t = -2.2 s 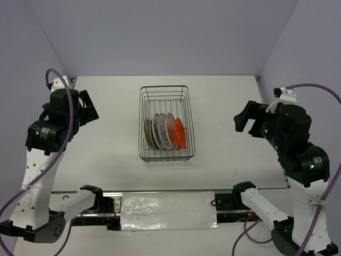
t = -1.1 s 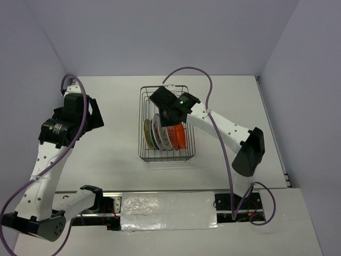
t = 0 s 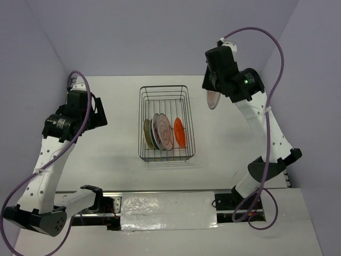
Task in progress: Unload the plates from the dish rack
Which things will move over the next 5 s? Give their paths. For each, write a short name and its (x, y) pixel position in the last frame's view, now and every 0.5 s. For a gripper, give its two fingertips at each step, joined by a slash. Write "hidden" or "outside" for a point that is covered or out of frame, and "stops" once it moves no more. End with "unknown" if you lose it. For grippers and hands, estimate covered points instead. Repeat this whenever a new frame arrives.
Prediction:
white plate with orange sunburst: (214, 87) (224, 111) (222, 112) (220, 113) (220, 113) (220, 113) (220, 113) (220, 113) (220, 113) (221, 112) hidden
white plate with thin dark rings: (165, 132) (165, 132) (165, 132) (165, 132) (165, 132) (165, 132) (166, 132) (166, 122) (193, 93) (225, 100) (224, 108)
robot's left gripper: (80, 124)/(101, 119) (91, 120)/(112, 116) (86, 124)/(107, 121) (87, 129)/(108, 125) (88, 130)/(108, 127) (89, 130)/(109, 127) (90, 130)/(110, 127) (90, 130)/(110, 127) (89, 130)/(109, 127) (91, 123)/(111, 119) (90, 127)/(111, 124)
robot's right gripper: (206, 83)/(206, 83) (211, 105)/(214, 105) (163, 97)/(173, 97) (152, 120)/(158, 120) (154, 120)/(160, 120) (155, 121)/(163, 121) (159, 127)/(167, 128) (160, 126)/(161, 126) (189, 83)/(189, 83) (218, 101)/(219, 101) (206, 97)/(223, 97)

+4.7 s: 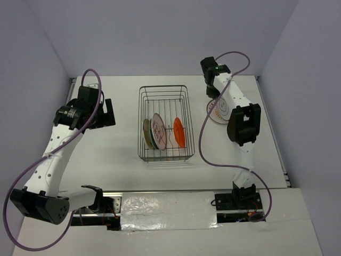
white plate with red characters: (159, 132) (159, 132) (159, 132) (159, 130) (192, 111) (222, 101) (223, 109) stops
robot's left gripper: (91, 125)/(111, 121) (90, 128)/(111, 126) (90, 127)/(110, 124) (89, 132)/(109, 129) (90, 131)/(110, 127) (103, 119)/(123, 116) (127, 119)/(147, 117) (172, 124)/(188, 124) (171, 126)/(175, 126) (173, 124)/(174, 124) (169, 127)/(177, 128)
robot's right gripper: (216, 99)/(218, 99) (202, 88)/(221, 90) (147, 119)/(159, 117) (153, 127)/(153, 127) (185, 84)/(186, 84) (212, 100)/(213, 100) (203, 98)/(221, 98) (221, 97)/(240, 105) (219, 106)/(238, 113) stops

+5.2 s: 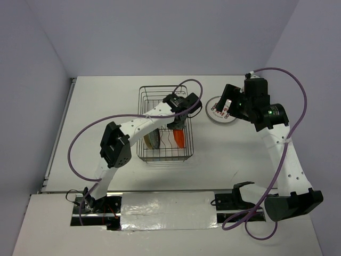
orange plate: (178, 133) (152, 106) (105, 110) (107, 114) (110, 115) stops
blue-green patterned plate: (154, 134) (158, 133) (160, 133) (160, 133) (160, 133) (159, 133) (160, 133) (161, 133) (161, 131) (164, 113) (108, 97)
cream plate: (148, 134) (152, 134) (154, 134) (154, 134) (154, 134) (155, 134) (156, 134) (155, 134) (155, 134) (162, 133) (163, 133)
wire dish rack: (165, 123) (169, 123) (171, 123) (171, 123) (171, 123) (171, 123) (171, 123) (172, 123) (172, 123) (178, 122) (179, 122)
robot's left gripper: (172, 129)/(173, 129) (165, 111)/(166, 111) (88, 111)/(89, 110) (94, 121)/(103, 108) (147, 108)/(160, 106) (148, 126)/(156, 127) (148, 126)/(157, 126) (153, 123)/(164, 123) (152, 131)/(156, 132) (158, 112)/(159, 112) (99, 103)/(100, 102)
robot's right gripper: (217, 106)/(235, 113) (216, 106)/(235, 112) (195, 112)/(212, 114) (190, 113)/(206, 114) (194, 111)/(213, 112) (196, 114)/(215, 115) (197, 114)/(216, 115) (197, 114)/(216, 115) (197, 114)/(216, 115) (197, 114)/(216, 115) (194, 114)/(212, 115)

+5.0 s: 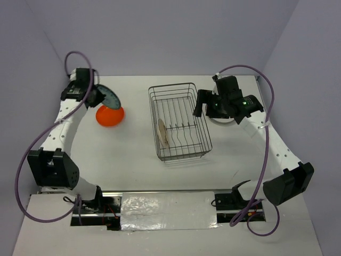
blue-green patterned plate: (108, 97) (110, 111) (111, 114) (111, 114) (111, 114) (111, 114) hidden (111, 114) stops
cream plate: (163, 133) (163, 133) (163, 133) (159, 127) (152, 114) (151, 121) (138, 119) (112, 109) (111, 111) stops
robot's left gripper: (102, 100)/(103, 99) (101, 116)/(107, 107) (93, 124)/(106, 113) (90, 129)/(107, 119) (122, 108)/(130, 96) (126, 119)/(134, 105) (131, 118)/(132, 118) (98, 107)/(99, 107) (95, 111)/(105, 100) (86, 115)/(101, 105) (80, 130)/(99, 120)
robot's right gripper: (194, 113)/(213, 115) (192, 118)/(210, 119) (155, 128)/(171, 124) (159, 132)/(161, 132) (151, 121)/(153, 120) (153, 131)/(153, 129) (137, 129)/(139, 124) (157, 120)/(176, 106) (177, 124)/(198, 112) (192, 117)/(213, 112) (230, 122)/(252, 126)

